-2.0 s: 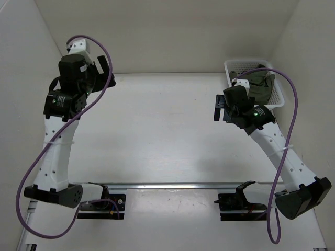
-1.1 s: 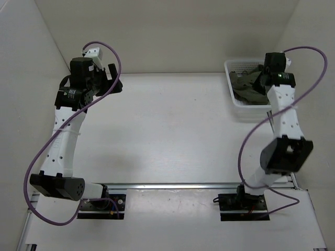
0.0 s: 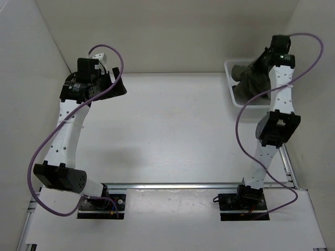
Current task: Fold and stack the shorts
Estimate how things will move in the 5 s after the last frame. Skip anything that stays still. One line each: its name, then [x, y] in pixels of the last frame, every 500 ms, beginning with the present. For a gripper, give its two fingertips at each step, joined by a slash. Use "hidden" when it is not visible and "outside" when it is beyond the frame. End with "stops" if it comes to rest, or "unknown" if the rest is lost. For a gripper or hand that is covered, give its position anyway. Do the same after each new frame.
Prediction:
olive green shorts: [252, 81] [206, 100] [179, 145] [179, 146] [178, 147] [184, 146] [185, 145] [188, 128] [167, 72] [173, 108] [177, 133]
robot's left gripper: [108, 95]/[125, 90] [95, 94]/[114, 88] [124, 133]/[138, 127] [120, 164]/[131, 151] [120, 161]/[132, 148] [132, 162]/[147, 155] [141, 163]/[143, 162] [137, 107]/[137, 107] [108, 81]/[109, 81] [123, 133]/[123, 133] [117, 156]/[130, 147]
robot's right gripper: [253, 69]/[253, 69] [207, 76]/[214, 76] [197, 118]/[208, 118] [153, 133]/[168, 127] [169, 125]/[169, 125] [195, 121]/[195, 121] [207, 118]/[207, 118] [216, 95]/[216, 95] [224, 78]/[232, 80] [230, 120]/[230, 120] [187, 113]/[198, 113]

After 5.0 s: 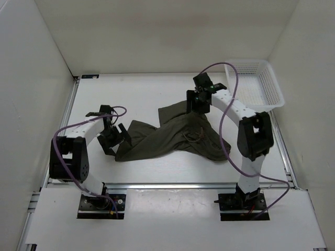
olive green shorts: [177, 133] [177, 133] [177, 133] [177, 121] [158, 74] [163, 112] [164, 116] [164, 115] [163, 104] [162, 103] [173, 123]
robot's left gripper: [117, 155]/[131, 146] [125, 155]/[125, 155] [126, 155]/[126, 155] [122, 134]/[122, 134] [108, 85]/[108, 85] [113, 142]/[118, 138] [111, 147]/[122, 138] [119, 145]/[119, 145] [117, 125]/[117, 125] [112, 122]/[115, 119] [114, 143]/[124, 136]
robot's right gripper: [188, 113]/[199, 113] [184, 115]/[195, 116] [185, 114]/[194, 117] [188, 102]/[188, 102] [204, 55]/[204, 55] [214, 135]/[220, 136] [198, 152]/[206, 158] [192, 145]/[200, 154] [197, 120]/[197, 120] [207, 114]/[207, 114] [209, 143]/[219, 149]

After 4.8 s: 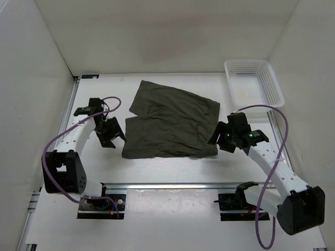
olive green shorts: [173, 123] [173, 123] [173, 123] [170, 117] [164, 115] [162, 116] [161, 114] [161, 113] [166, 108] [163, 122] [166, 132]
robot's left gripper: [115, 147]/[125, 140] [117, 158]/[128, 149] [129, 152]/[129, 152] [124, 121]/[124, 121] [117, 118]/[117, 118] [117, 123]/[117, 123] [117, 123]/[117, 123] [118, 124]/[118, 124] [109, 98]/[109, 98] [75, 87]/[75, 87] [101, 88]/[101, 88]
robot's right gripper: [209, 142]/[220, 147] [210, 157]/[219, 167] [208, 156]/[213, 161] [212, 124]/[212, 124] [193, 141]/[202, 146] [171, 157]/[181, 161] [167, 148]/[178, 153] [183, 146]/[183, 146] [198, 116]/[198, 116] [235, 108]/[235, 108] [221, 119]/[221, 119]

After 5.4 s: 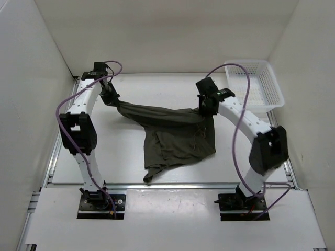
olive green shorts: [174, 133] [170, 111] [171, 102] [172, 112] [167, 124] [173, 131] [173, 131] [171, 131] [166, 132] stops
robot's left gripper: [118, 105]/[118, 105] [115, 92]/[115, 92] [85, 68]/[85, 68] [82, 83]/[82, 83] [105, 82]/[116, 74] [124, 121]/[124, 121] [134, 156]/[144, 152] [134, 150]/[134, 150] [119, 131]/[120, 131] [117, 139]/[123, 136] [131, 170]/[144, 164]
robot's right gripper: [204, 115]/[204, 115] [203, 99]/[203, 99] [225, 81]/[225, 81] [239, 99]/[239, 99] [205, 96]/[213, 97] [212, 126]/[222, 128] [210, 145]/[223, 152] [209, 146]/[215, 150] [212, 145]/[212, 145] stops

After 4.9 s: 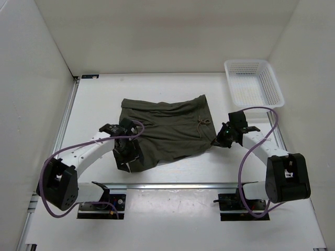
olive green shorts: [165, 131] [167, 132] [171, 133] [174, 130] [173, 117] [165, 89] [156, 81] [167, 110] [175, 104] [166, 98] [161, 82]
robot's left gripper: [130, 170]/[143, 164] [135, 174]/[143, 171] [134, 168]/[134, 168] [131, 155]/[131, 155] [127, 127]/[127, 127] [107, 65]/[107, 65] [96, 54]/[96, 54] [108, 100]/[108, 100] [76, 79]/[76, 79] [87, 59]/[87, 59] [84, 58]/[84, 58]
robot's right gripper: [213, 143]/[213, 143] [214, 143]/[214, 143] [217, 144]/[217, 144] [223, 148]/[223, 148] [225, 135]/[225, 135] [212, 58]/[212, 58] [211, 59]/[211, 59] [215, 117]/[215, 117] [242, 88]/[242, 88] [225, 75]/[225, 75] [216, 71]/[216, 71]

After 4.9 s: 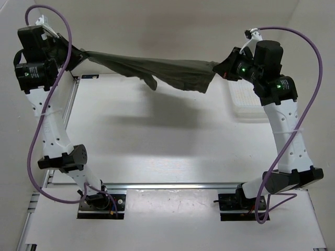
olive green shorts: [160, 71] [167, 120] [169, 131] [169, 131] [169, 131] [168, 130] [168, 129] [168, 117] [168, 94] [170, 122] [171, 129]
robot's left gripper: [85, 55]/[85, 55] [86, 118]/[100, 106] [105, 101]/[105, 101] [137, 136]/[150, 134] [139, 134]/[139, 134] [133, 127]/[133, 127] [132, 130]/[132, 130] [125, 129]/[125, 129] [107, 80]/[107, 80] [105, 144]/[118, 134] [116, 99]/[124, 95]
robot's right gripper: [216, 68]/[216, 68] [212, 119]/[226, 121] [212, 119]/[225, 122] [213, 137]/[226, 142] [214, 136]/[227, 141] [210, 148]/[223, 155] [206, 142]/[213, 148] [209, 142]/[209, 142] [210, 78]/[210, 78] [211, 131]/[225, 137] [214, 113]/[220, 115]

